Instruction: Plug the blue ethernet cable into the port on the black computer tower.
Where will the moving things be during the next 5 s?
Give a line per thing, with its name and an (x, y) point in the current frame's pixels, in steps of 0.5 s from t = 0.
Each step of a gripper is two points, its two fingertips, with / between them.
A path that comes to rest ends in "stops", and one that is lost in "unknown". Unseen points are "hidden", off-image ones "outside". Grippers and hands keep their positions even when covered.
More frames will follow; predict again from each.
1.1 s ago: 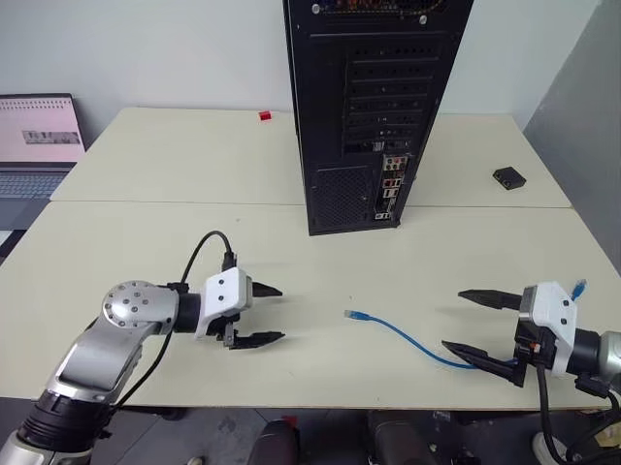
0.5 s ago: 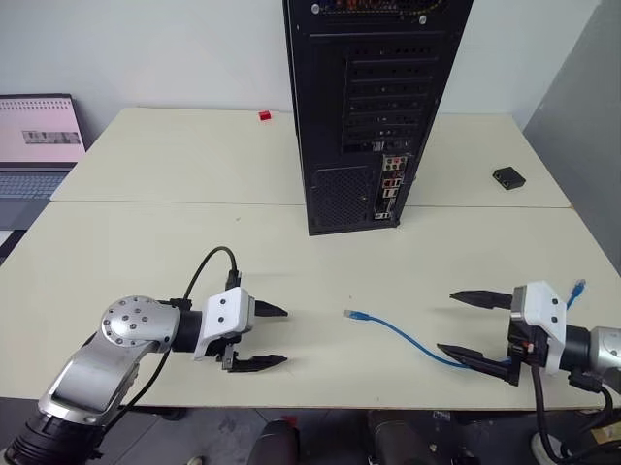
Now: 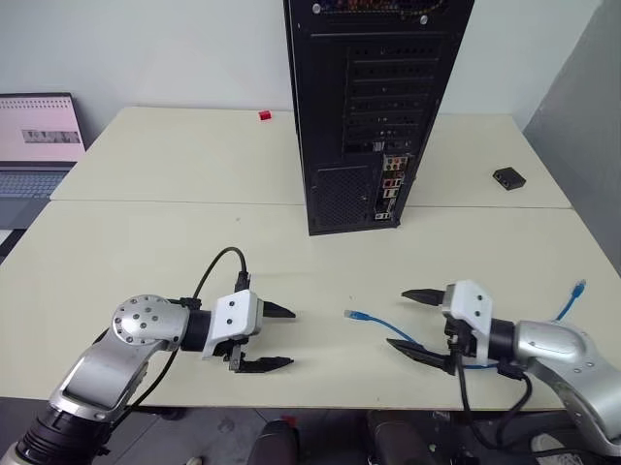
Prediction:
blue ethernet cable: (472, 365) (472, 365) (472, 365) (467, 364) (460, 362) (456, 361) (453, 355) (450, 347) stops
left gripper: (296, 316)/(294, 360) (299, 317)/(297, 362) (302, 315)/(301, 359) (316, 307)/(316, 344) (329, 302)/(328, 331) (334, 309)/(334, 323) (338, 297)/(336, 309) (343, 281)/(337, 293) (343, 275)/(337, 288) stops
right gripper: (401, 294)/(386, 339) (381, 303)/(371, 331) (363, 311)/(361, 321) (355, 311)/(354, 319) (345, 312)/(344, 320) (341, 311)/(341, 320) (360, 295)/(353, 319) (369, 276)/(354, 310) (350, 273)/(337, 295) (345, 277)/(339, 288) (345, 278)/(342, 287)

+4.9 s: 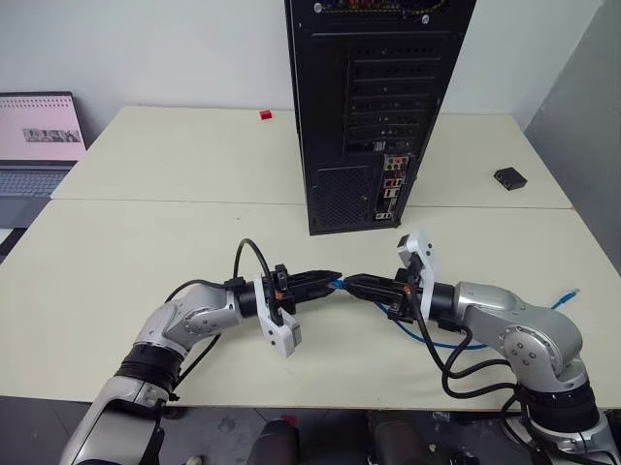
blue ethernet cable: (445, 346) (446, 347) (446, 346) (447, 348) (454, 344) (463, 322) (458, 312) (458, 310) (456, 310) (454, 307) (445, 302)
left gripper: (343, 274)/(336, 288) (343, 276)/(338, 289) (344, 275)/(338, 289) (339, 268)/(336, 287) (327, 253)/(334, 285) (321, 232)/(345, 261) (312, 218)/(352, 241) (312, 213)/(356, 236) stops
right gripper: (344, 279)/(343, 286) (347, 276)/(339, 292) (349, 278)/(342, 291) (354, 275)/(349, 282) (369, 259)/(364, 264) (392, 220)/(386, 224) (399, 197)/(392, 201) (401, 195)/(394, 199) (398, 195)/(391, 198) (394, 190)/(387, 193) (383, 186)/(375, 189)

